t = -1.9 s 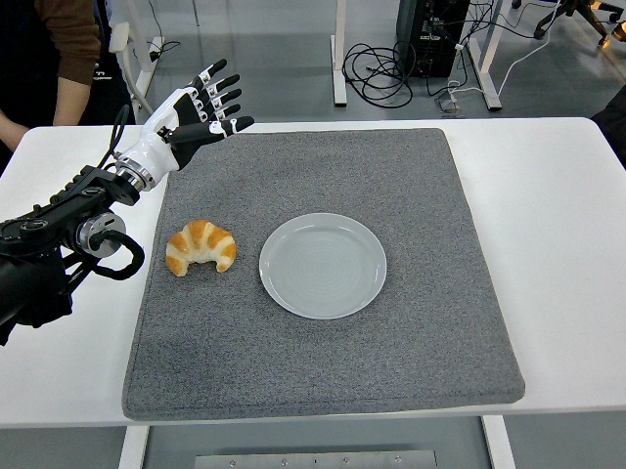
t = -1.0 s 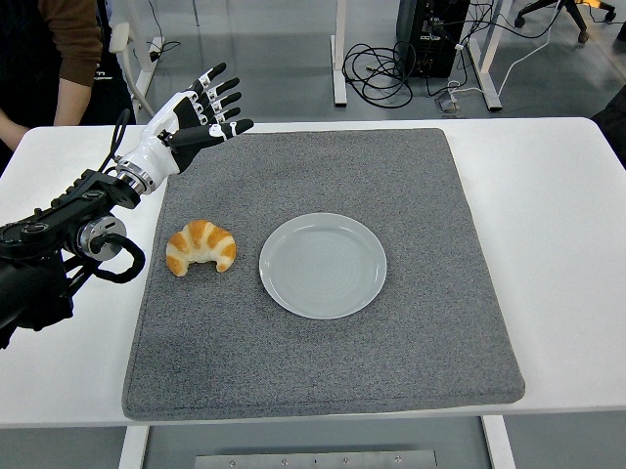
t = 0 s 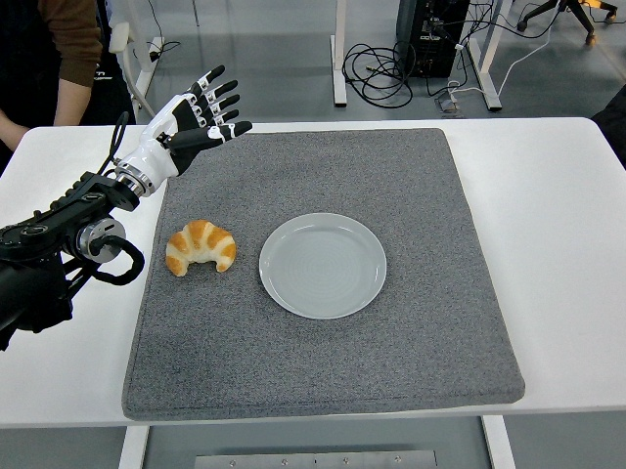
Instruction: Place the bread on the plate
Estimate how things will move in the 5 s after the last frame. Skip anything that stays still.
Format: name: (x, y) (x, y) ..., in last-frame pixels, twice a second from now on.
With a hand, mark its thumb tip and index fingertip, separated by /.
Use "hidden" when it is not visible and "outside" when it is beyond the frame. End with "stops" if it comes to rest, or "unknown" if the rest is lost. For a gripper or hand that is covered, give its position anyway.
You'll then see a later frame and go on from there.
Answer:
croissant bread: (201, 245) (201, 245) (201, 245) (201, 245) (201, 245) (201, 245) (201, 245) (201, 245) (201, 245) (201, 223) (202, 206)
white and black robot hand: (250, 125)/(223, 68) (246, 133)/(223, 69) (228, 175)/(240, 83) (178, 220)/(224, 135) (165, 238)/(211, 156) (186, 244)/(222, 166) (199, 256)/(232, 184) (205, 262)/(237, 194) (208, 267)/(238, 202) (211, 244)/(236, 198) (213, 225)/(235, 194)

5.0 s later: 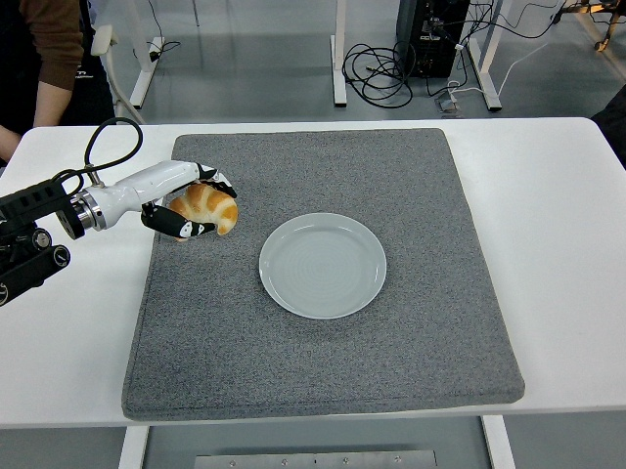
croissant bread: (202, 208) (192, 186) (219, 130) (313, 152) (348, 197) (335, 232) (319, 254) (309, 255) stops
white and black robot hand: (214, 227)/(236, 195) (202, 205)/(225, 175) (228, 151)/(256, 120) (318, 173)/(352, 147) (351, 217)/(386, 195) (337, 250)/(372, 229) (324, 270)/(356, 250) (315, 271)/(345, 250) (315, 272)/(344, 251) (314, 272)/(344, 248) (314, 270)/(348, 237)

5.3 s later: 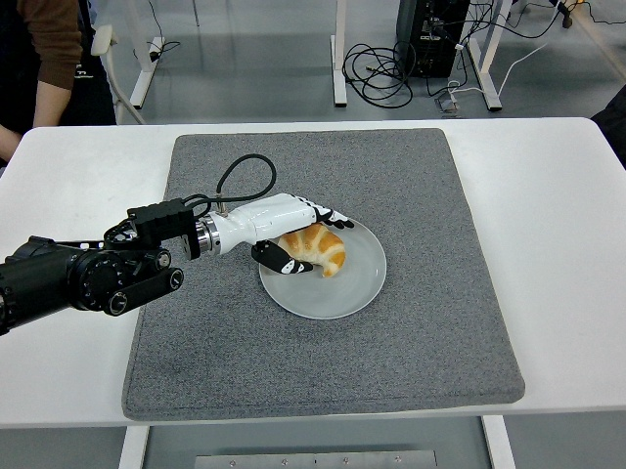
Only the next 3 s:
white and black robot hand: (312, 268)/(353, 226) (302, 253)/(342, 203) (298, 229)/(329, 165) (295, 193)/(307, 118) (274, 154)/(266, 78) (242, 138)/(220, 71) (235, 141)/(208, 82)

